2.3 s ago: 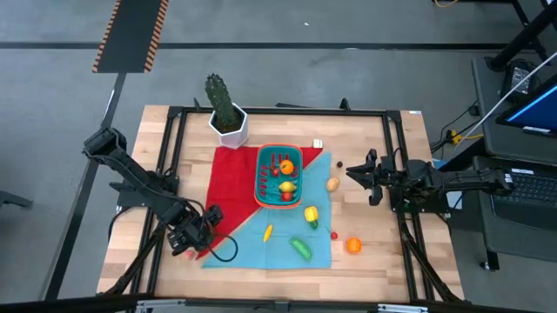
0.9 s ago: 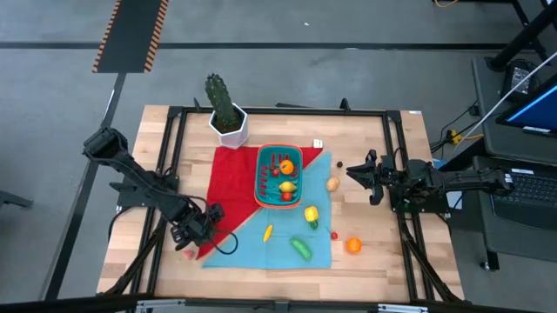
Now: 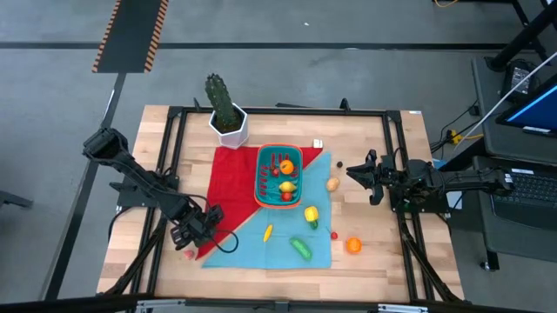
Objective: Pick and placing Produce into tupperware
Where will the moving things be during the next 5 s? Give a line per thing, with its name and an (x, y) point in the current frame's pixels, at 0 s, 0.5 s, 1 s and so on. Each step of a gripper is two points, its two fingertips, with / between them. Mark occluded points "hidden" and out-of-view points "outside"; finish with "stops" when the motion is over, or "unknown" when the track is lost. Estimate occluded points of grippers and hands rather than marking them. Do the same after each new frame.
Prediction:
brown kiwi: hidden hidden hidden hidden hidden hidden hidden (223, 213) (231, 203) (244, 182) (255, 175)
robot's left gripper: (215, 227)/(199, 235) (213, 226)/(199, 235) (215, 226)/(200, 235) (212, 228)/(201, 236) (212, 226)/(202, 235) (214, 225)/(204, 234) (224, 214)/(216, 226) (231, 210)/(223, 224) (237, 196)/(233, 211) (249, 174)/(249, 187) (258, 170)/(259, 183)

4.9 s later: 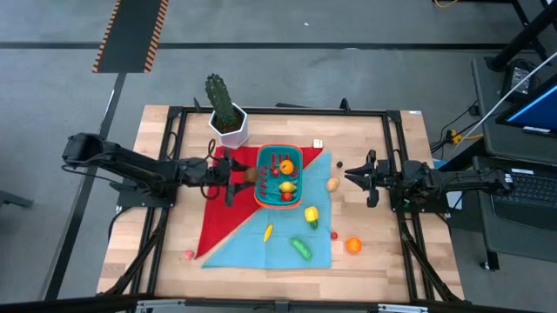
brown kiwi: (252, 175) (264, 175) (274, 175) (281, 175) (281, 178) (279, 183) (275, 188) stops
robot's left gripper: (255, 170)/(256, 183) (268, 172)/(269, 185) (279, 173)/(278, 186) (282, 170)/(281, 183) (283, 174)/(281, 187) (282, 178)/(279, 191) (282, 177)/(280, 191) (289, 177)/(287, 191) (283, 176)/(283, 191) (253, 196)/(254, 212) (242, 217)/(242, 234)

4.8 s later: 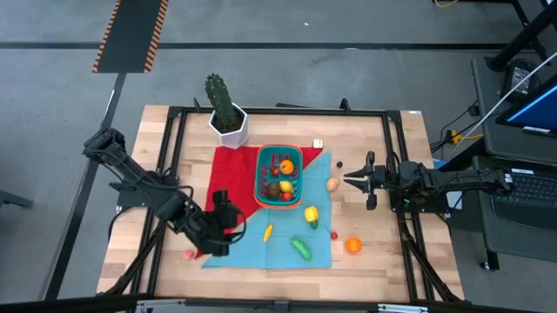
robot's left gripper: (243, 214)/(244, 231) (239, 215)/(241, 234) (221, 231)/(222, 250) (207, 244)/(211, 262) (197, 251)/(201, 269) (196, 254)/(200, 273) (188, 249)/(192, 266) (185, 247)/(190, 263) stops

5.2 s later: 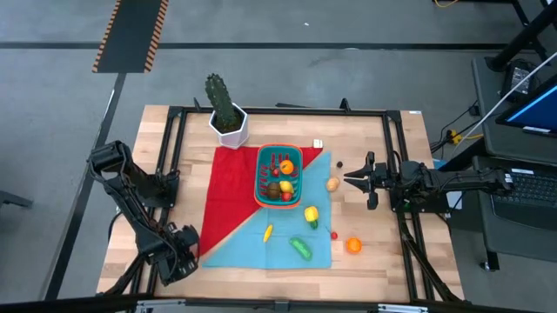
small pink fruit: hidden hidden hidden (211, 240) (235, 231) (260, 206) (276, 187) (280, 180) hidden hidden hidden
robot's left gripper: (185, 248)/(191, 258) (187, 254)/(189, 256) (187, 253)/(188, 255) (213, 240)/(214, 242) (239, 234)/(239, 236) (265, 199)/(266, 201) (277, 182)/(278, 184) (285, 179)/(286, 181) (277, 176)/(278, 178) (276, 171)/(277, 173) (273, 160)/(274, 162)

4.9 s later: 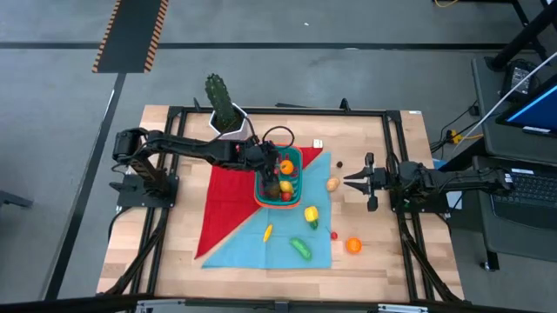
robot's left gripper: (274, 161)/(274, 162) (273, 167)/(274, 169) (278, 164)/(279, 169) (278, 165)/(280, 171) (282, 164)/(284, 171) (261, 179)/(263, 185) (239, 185)/(239, 189) (233, 194)/(233, 196) stops
robot's right gripper: (344, 183)/(344, 179) (344, 182)/(344, 179) (344, 183)/(344, 179) (344, 183)/(344, 179) (346, 178)/(346, 174) (345, 180)/(345, 169) (341, 171)/(343, 160) (341, 168)/(345, 158) (342, 166)/(347, 157) (339, 172)/(342, 163) (337, 169)/(341, 162)

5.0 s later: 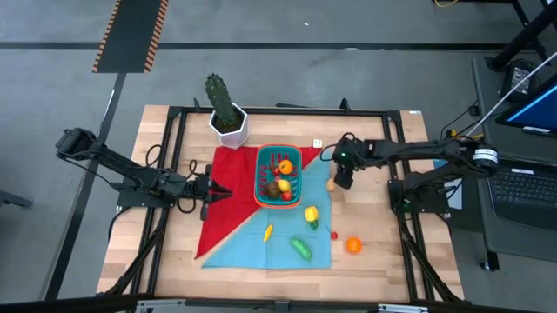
small dark berry: hidden hidden hidden hidden hidden hidden (347, 154) (343, 170) (341, 168) (334, 165) (319, 163)
robot's right gripper: (337, 169)/(341, 162) (338, 172)/(341, 164) (335, 171)/(338, 164) (335, 170)/(337, 165) (336, 168)/(338, 165) (337, 154)/(339, 151) (346, 156)/(347, 153) (341, 173)/(341, 169) (341, 169)/(341, 166) (336, 170)/(336, 166) (317, 167)/(317, 163)

